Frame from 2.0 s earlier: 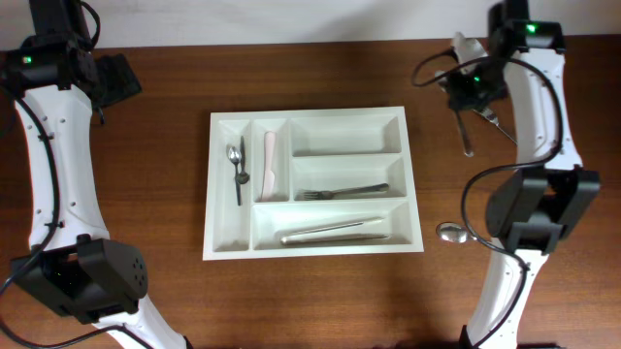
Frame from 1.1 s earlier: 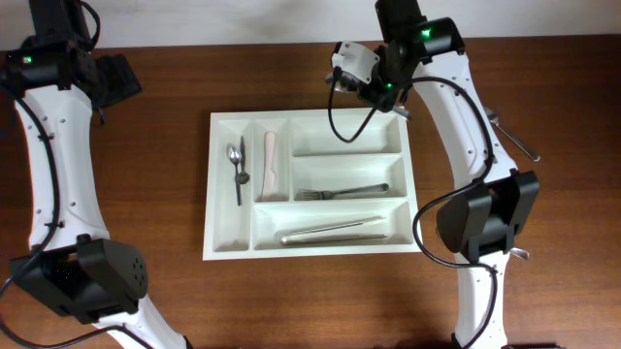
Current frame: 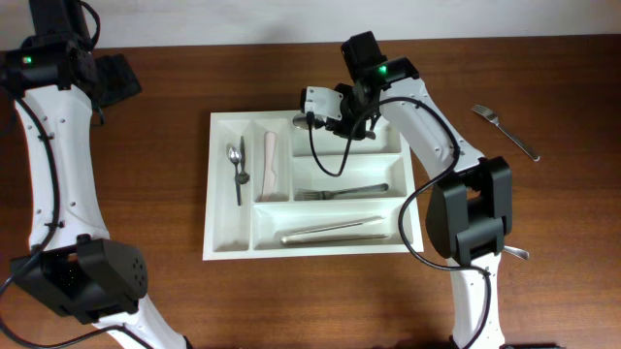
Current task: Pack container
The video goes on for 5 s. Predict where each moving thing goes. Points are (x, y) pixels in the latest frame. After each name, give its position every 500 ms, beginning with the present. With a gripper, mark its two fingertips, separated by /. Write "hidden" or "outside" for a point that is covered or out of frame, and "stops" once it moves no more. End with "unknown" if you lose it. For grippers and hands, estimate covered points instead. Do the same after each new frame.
large metal spoon: (334, 128) (336, 133) (343, 130) (343, 146) stops
robot's right gripper: (328, 128)/(328, 127) (331, 133)/(331, 132) (337, 130)/(337, 130) (337, 135)/(338, 125) (337, 123)/(345, 100) (387, 125)/(417, 105) (416, 141)/(457, 136) (434, 150)/(477, 149) (489, 123)/(532, 131) (481, 100)/(523, 95) (483, 109)/(523, 104)

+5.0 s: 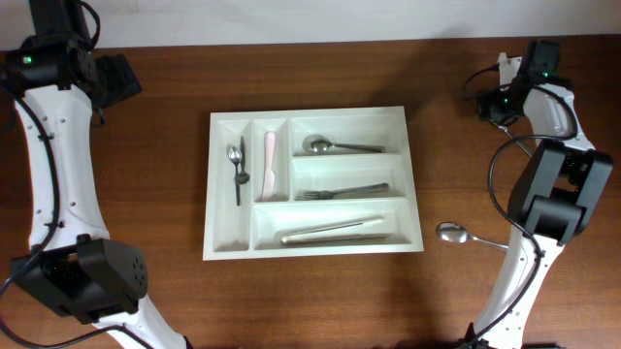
metal fork: (506, 132) (506, 132) (506, 132) (506, 132) (509, 135) (512, 140) (512, 140) (510, 143) (500, 144) (492, 142) (487, 126)
robot's right gripper: (483, 109)/(523, 104) (482, 113)/(523, 107) (477, 115)/(517, 110) (475, 124)/(514, 120) (488, 133)/(522, 132) (492, 133)/(522, 134) (493, 135)/(515, 135) (497, 136)/(508, 136) (498, 137)/(499, 137) (490, 135)/(490, 135) (487, 118)/(487, 118)

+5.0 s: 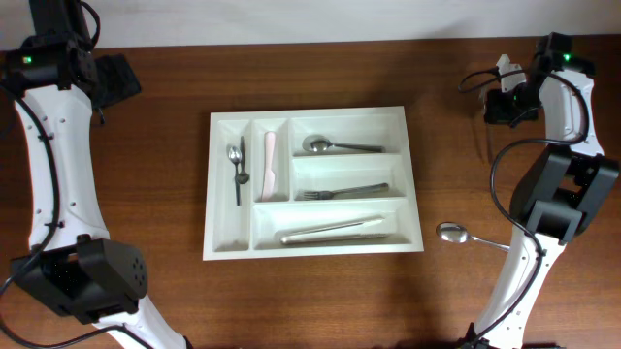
metal fork: (487, 126) (487, 126) (487, 124) (474, 116) (446, 111) (415, 122) (379, 140) (370, 141) (360, 142) (356, 166) (344, 174)
robot's right gripper: (487, 118)/(487, 118) (486, 119)/(487, 119) (489, 113)/(489, 113) (466, 109)/(466, 109) (450, 95)/(450, 95) (403, 115)/(403, 115) (366, 136)/(366, 136) (354, 140)/(354, 140) (349, 140)/(349, 140) (351, 167)/(351, 167) (339, 172)/(339, 172)

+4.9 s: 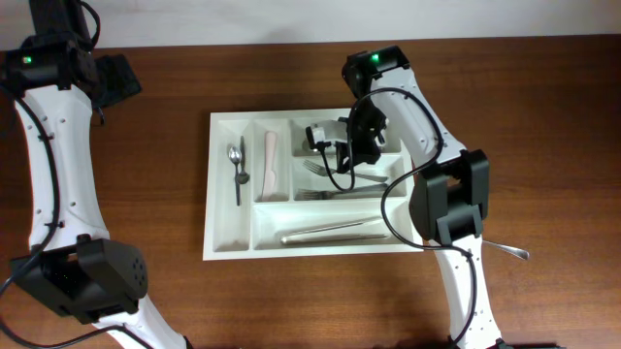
robot's right gripper: (340, 172)/(340, 172) (339, 177)/(339, 177) (341, 185)/(337, 172) (342, 184)/(337, 165) (361, 106)/(378, 68) (455, 47)/(503, 37) (497, 45)/(544, 51) (506, 97)/(553, 110) (490, 160)/(532, 185) (493, 160)/(538, 180) (474, 180)/(512, 208)

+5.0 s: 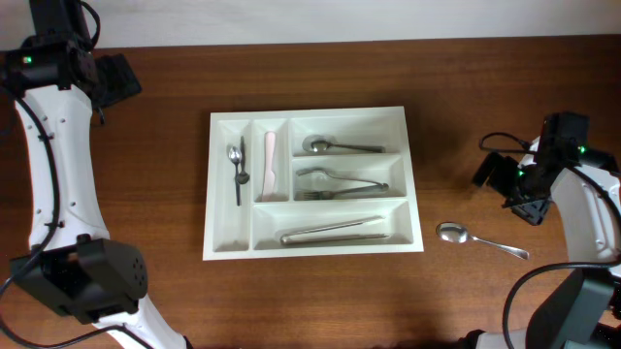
large metal spoon: (481, 240) (481, 240) (481, 240) (481, 240) (481, 240) (481, 240) (481, 240) (481, 239) (481, 235) (481, 229) (481, 211)
robot's right gripper: (474, 180)/(512, 208) (475, 188)/(505, 221) (482, 209)/(492, 248) (474, 218)/(481, 246) (467, 207)/(483, 239) (465, 204)/(485, 237) (456, 204)/(476, 237) (452, 204)/(472, 239) (452, 202)/(474, 238) (449, 193)/(477, 226) (445, 181)/(477, 209)

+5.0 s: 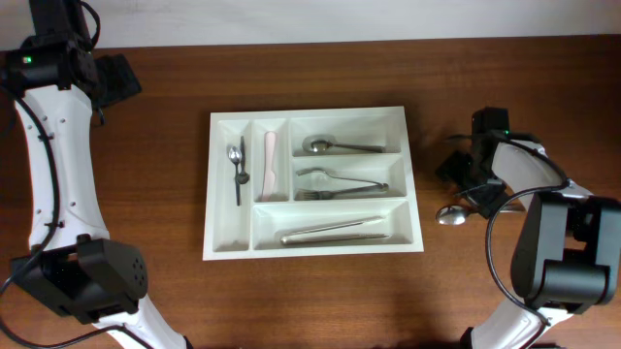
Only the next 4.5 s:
large metal spoon: (481, 211) (480, 209) (480, 209) (480, 209) (478, 207) (476, 205) (478, 199) (486, 186) (494, 173) (489, 132)
robot's right gripper: (445, 181)/(477, 209) (444, 171)/(478, 199) (450, 176)/(476, 211) (449, 187)/(470, 223) (454, 194)/(467, 217) (463, 202)/(467, 208) (467, 205)/(467, 206) (476, 191)/(476, 192) (486, 173)/(486, 173) (490, 122)/(490, 122)

